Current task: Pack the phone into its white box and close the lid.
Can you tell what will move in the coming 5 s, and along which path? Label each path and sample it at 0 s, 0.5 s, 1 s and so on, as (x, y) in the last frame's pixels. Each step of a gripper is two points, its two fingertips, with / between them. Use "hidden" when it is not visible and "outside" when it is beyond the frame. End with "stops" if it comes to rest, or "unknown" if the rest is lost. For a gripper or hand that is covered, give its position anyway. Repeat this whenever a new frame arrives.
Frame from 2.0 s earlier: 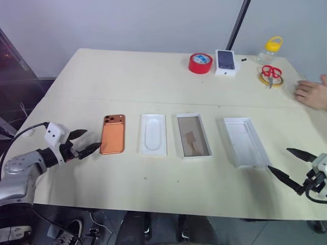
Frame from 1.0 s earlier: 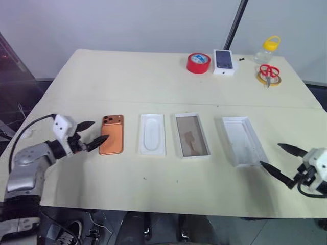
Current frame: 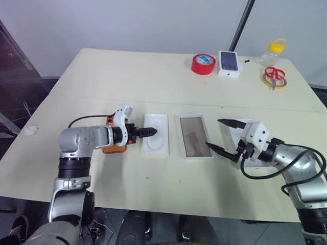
orange phone: (115, 134) (115, 134) (115, 134) (115, 134) (115, 134) (115, 134) (115, 134) (111, 135) stops
white insert tray: (156, 134) (160, 139) (160, 132) (162, 114) (174, 130) (177, 133) (178, 136) (176, 136) stops
white box base with brown interior: (195, 137) (195, 137) (196, 135) (181, 134) (181, 136) (178, 135) (178, 137) (176, 137) stops
left gripper: (157, 131)/(153, 134) (154, 136)/(152, 137) (153, 130)/(152, 131) (154, 114)/(153, 116) (167, 128)/(165, 129) (178, 126)/(172, 129) (176, 117)/(166, 119) (153, 114)/(139, 111) (133, 120)/(122, 119) (113, 122)/(108, 125) (108, 127)/(102, 130)
right gripper: (217, 120)/(205, 142) (208, 138)/(200, 163) (196, 156)/(195, 164) (179, 153)/(177, 156) (204, 144)/(200, 163) (213, 133)/(207, 150) (204, 127)/(198, 140) (180, 133)/(179, 134) (170, 134)/(169, 135) (154, 123)/(153, 125) (132, 134)/(131, 136)

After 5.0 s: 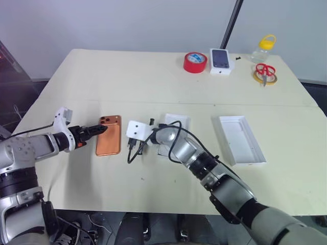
orange phone: (109, 135) (120, 135) (120, 133) (119, 134) (122, 135) (124, 133) (126, 130) (131, 129) (142, 124) (157, 118) (172, 127)
white insert tray: (174, 137) (176, 138) (176, 138) (175, 138) (175, 137) (174, 137) (174, 136) (172, 134) (171, 130) (173, 128) (173, 128)
white box base with brown interior: (174, 138) (176, 139) (176, 139) (175, 139) (175, 138) (174, 138) (174, 137) (173, 136) (172, 131) stops
left gripper: (108, 127)/(102, 130) (123, 130)/(117, 133) (128, 128)/(121, 132) (126, 132)/(122, 135) (129, 139)/(126, 140) (130, 136)/(127, 138) (133, 134)/(130, 136) (138, 132)/(135, 134) (148, 127)/(145, 129) (164, 120)/(161, 123) (178, 126)/(174, 129)
right gripper: (132, 134)/(131, 136) (131, 135)/(130, 137) (131, 135)/(130, 137) (131, 135)/(130, 137) (138, 132)/(137, 137) (147, 124)/(142, 137) (162, 134)/(158, 146) (166, 147)/(164, 153) (169, 148)/(167, 155) (177, 131)/(171, 154) (197, 120)/(187, 139)

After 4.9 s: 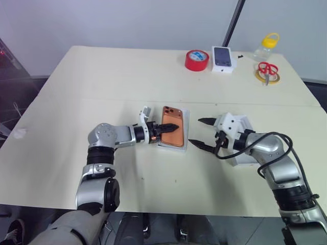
orange phone: (172, 127) (173, 128) (174, 129) (183, 132) (194, 136) (203, 139) (203, 139) (203, 139) (203, 139) (202, 139) (200, 139)
white insert tray: (173, 128) (174, 129) (174, 129) (183, 132) (194, 137) (203, 140) (203, 140) (203, 140) (203, 140) (202, 140) (200, 139)
white box base with brown interior: (173, 130) (174, 130) (174, 130) (183, 133) (194, 137) (203, 140) stops
white box lid with orange phone picture: (243, 141) (244, 141) (244, 141) (246, 142) (248, 143) (250, 143) (250, 143) (251, 143) (251, 143) (248, 141) (236, 119)
left gripper: (179, 127)/(175, 129) (175, 124)/(170, 127) (171, 122)/(166, 124) (176, 128)/(172, 129) (183, 136)/(180, 137) (189, 142)/(187, 143) (177, 129)/(174, 130) (163, 136)/(164, 151) (160, 136)/(164, 156) (164, 133)/(169, 153) (166, 133)/(167, 142)
right gripper: (198, 120)/(188, 139) (194, 119)/(184, 139) (191, 119)/(181, 138) (199, 125)/(192, 140) (210, 133)/(206, 141) (218, 140)/(218, 142) (230, 129)/(225, 136) (236, 143)/(228, 149) (232, 151)/(226, 154) (232, 148)/(230, 149) (225, 124)/(223, 125)

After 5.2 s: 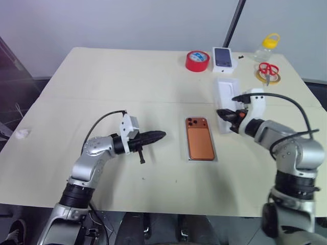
white box lid with orange phone picture: (229, 106) (180, 117) (177, 132) (187, 131) (190, 133) (192, 134) (196, 135) (202, 137) (206, 138) stops
left gripper: (166, 133)/(165, 135) (165, 124)/(164, 125) (167, 126)/(167, 128) (179, 131)/(177, 133) (181, 129)/(180, 130) (180, 129)/(180, 131) (182, 131)/(181, 132) (185, 132)/(184, 134) (188, 134)/(187, 135) (187, 137)/(187, 138) (185, 136)/(185, 137)
right gripper: (218, 110)/(216, 111) (179, 122)/(176, 121) (178, 130)/(175, 130) (199, 122)/(194, 124) (215, 123)/(212, 124) (212, 123)/(211, 125) (213, 124)/(212, 126) (217, 127)/(216, 128) (221, 130)/(219, 132) (220, 136)/(219, 138) (225, 138)/(223, 139)

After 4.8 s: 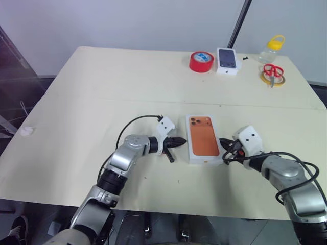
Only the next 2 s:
left gripper: (187, 140)/(186, 141) (182, 130)/(182, 131) (209, 121)/(208, 123) (204, 133)/(203, 134) (145, 116)/(156, 129)
right gripper: (221, 138)/(219, 140) (230, 137)/(229, 139) (212, 145)/(211, 146) (203, 151)/(202, 153) (231, 129)/(218, 145)

